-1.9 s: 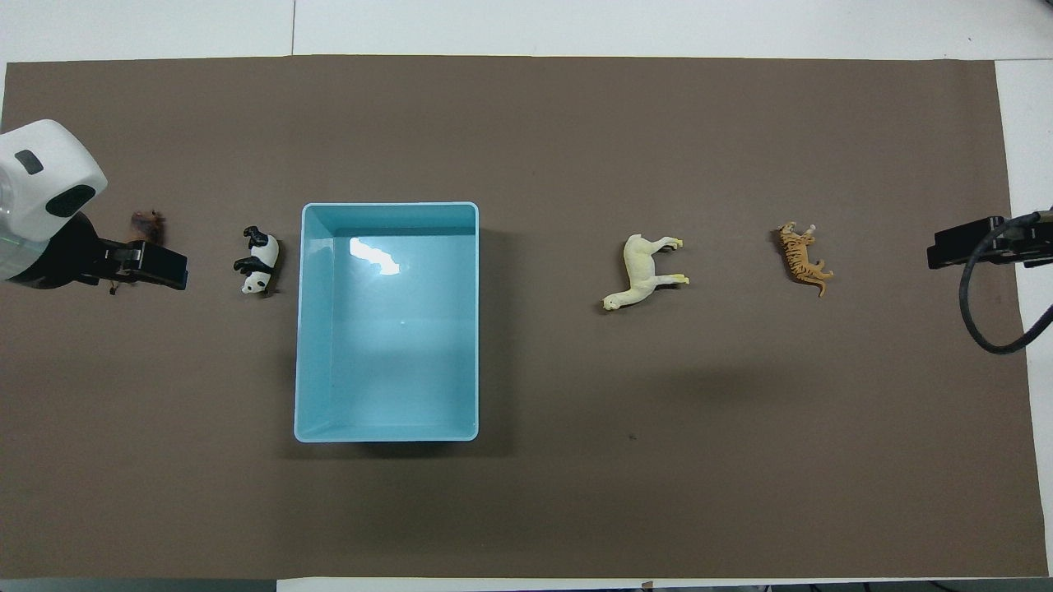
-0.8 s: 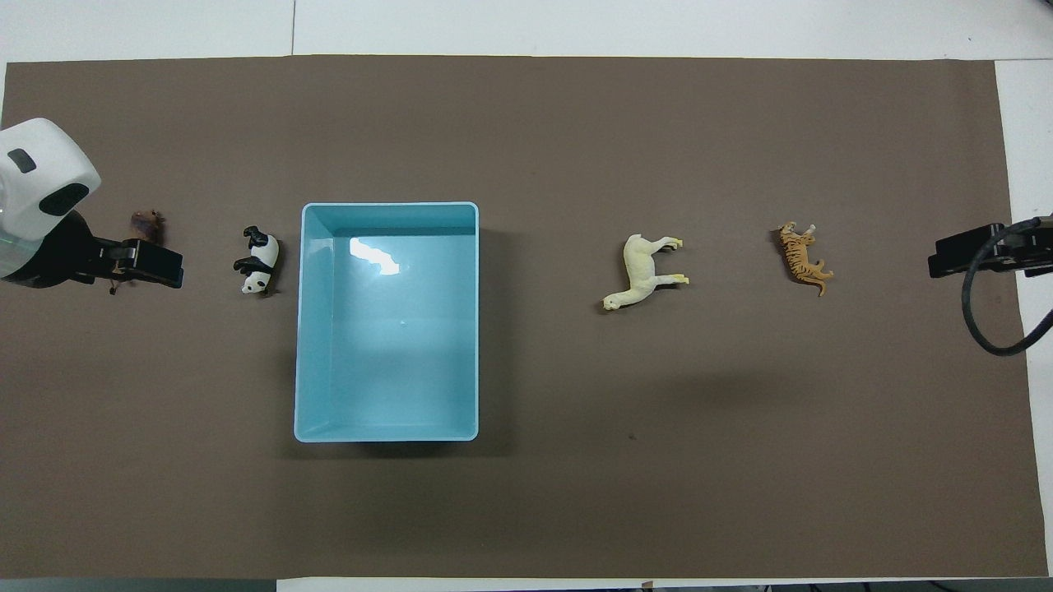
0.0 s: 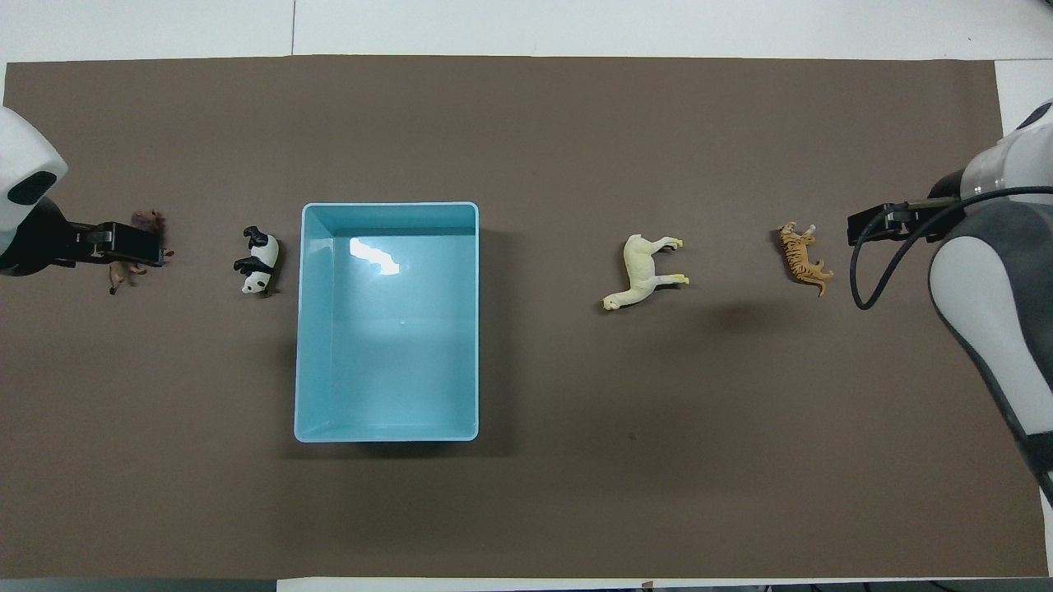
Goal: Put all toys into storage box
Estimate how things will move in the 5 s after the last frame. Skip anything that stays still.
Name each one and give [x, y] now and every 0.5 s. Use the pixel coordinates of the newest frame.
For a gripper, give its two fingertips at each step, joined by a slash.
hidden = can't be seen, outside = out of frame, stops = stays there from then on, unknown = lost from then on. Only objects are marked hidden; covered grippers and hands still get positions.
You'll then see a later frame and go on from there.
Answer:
black and white toy panda: [257, 261] [257, 261] [257, 261] [257, 261] [254, 260] [228, 223] [299, 243] [400, 319] [454, 334] stops
orange toy tiger: [803, 257] [803, 257] [803, 257] [803, 257] [803, 257] [803, 257] [803, 256] [801, 248] [772, 215] [595, 241] [449, 324]
robot's left gripper: [155, 257]/[73, 259] [207, 246]/[139, 248] [257, 258]/[198, 259] [280, 271]/[224, 270] [271, 269]/[237, 270] [253, 238]/[218, 242] [314, 248]/[275, 259] [393, 309]/[339, 325] [320, 272]/[250, 287] [150, 240]/[80, 244] [166, 213]/[102, 215]
robot's right gripper: [925, 233]/[852, 237] [871, 243]/[806, 247] [850, 243]/[789, 249] [826, 243]/[770, 250] [825, 242]/[770, 249] [823, 244]/[769, 252] [804, 247]/[777, 251] [799, 246]/[781, 249] [808, 209]/[786, 213] [581, 254]/[556, 253] [424, 350]/[399, 351]

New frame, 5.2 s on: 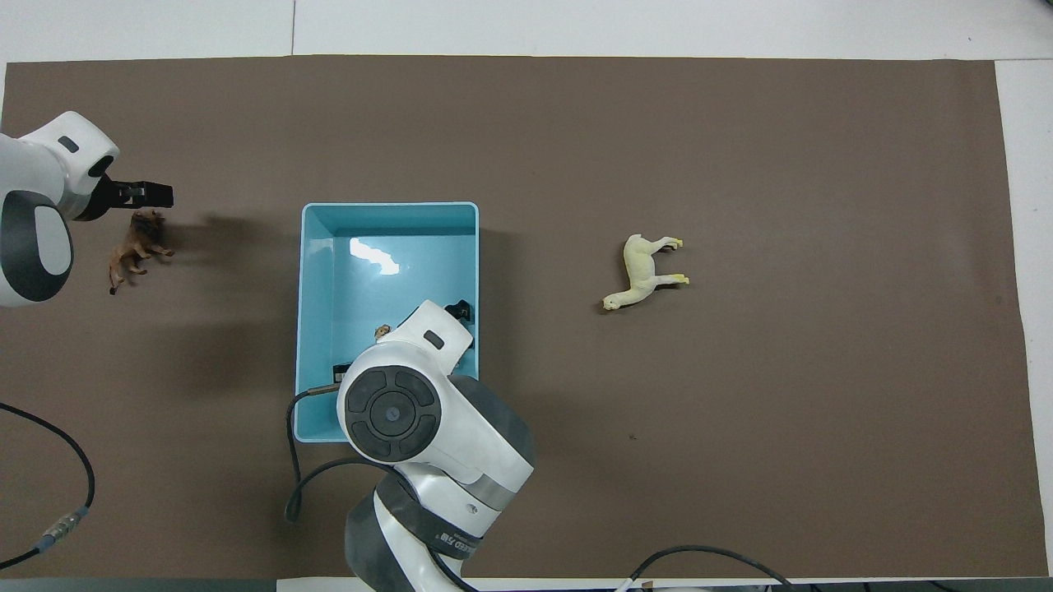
orange toy tiger: [385, 360] hidden [372, 373] stops
brown toy lion: [138, 247] [138, 247] [137, 247] [135, 242] [166, 246] [277, 279] [383, 322] [397, 331] stops
cream toy horse: [643, 271] [643, 271] hidden hidden [643, 271] [643, 271] [643, 271] [649, 272] [626, 268] [509, 294] [403, 349]
robot's left gripper: [164, 200]/[103, 202] [165, 205]/[106, 209] [174, 219]/[123, 223] [162, 218]/[137, 220] [169, 204]/[141, 210] [295, 242]/[269, 258] [378, 276]/[341, 302] [316, 254]/[253, 288] [224, 280]/[146, 288] [216, 294]/[135, 296] [205, 293]/[125, 292]
robot's right gripper: [406, 361]/[384, 363] [436, 361]/[387, 358] [549, 256]/[480, 238] [653, 239]/[591, 225] [685, 253]/[626, 243] [679, 254]/[622, 253] [676, 250]/[619, 252] [662, 251]/[621, 253] [652, 248]/[622, 250] [479, 263]/[440, 260] [423, 320]/[381, 317]

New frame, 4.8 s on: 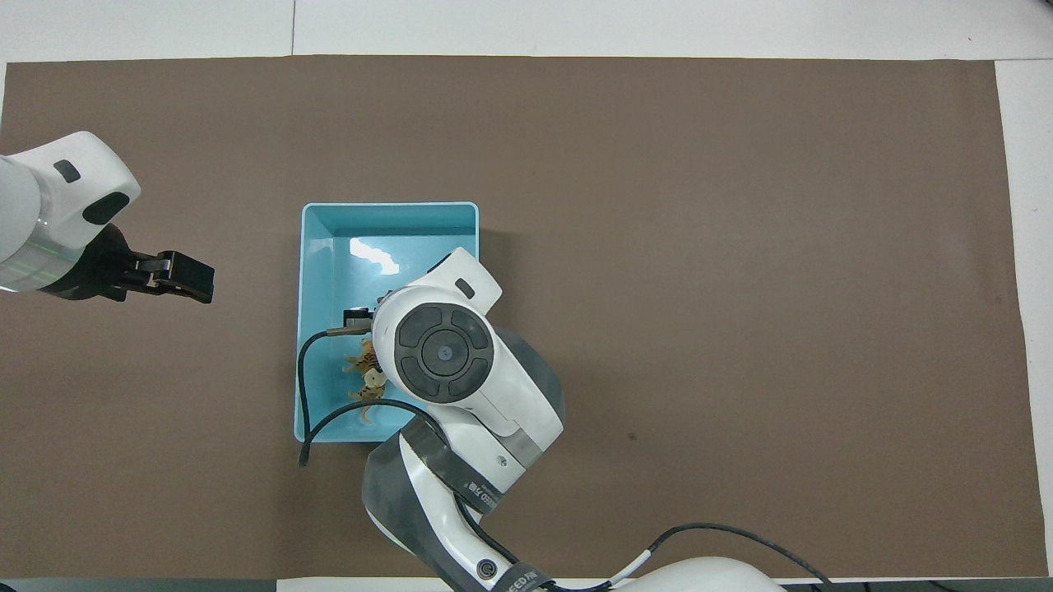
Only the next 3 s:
robot's right gripper: [421, 312]/[385, 312] [431, 322]/[362, 310] [579, 233]/[509, 212] [792, 171]/[722, 169] [895, 206]/[819, 206] [957, 250]/[872, 255] [988, 262]/[902, 267]

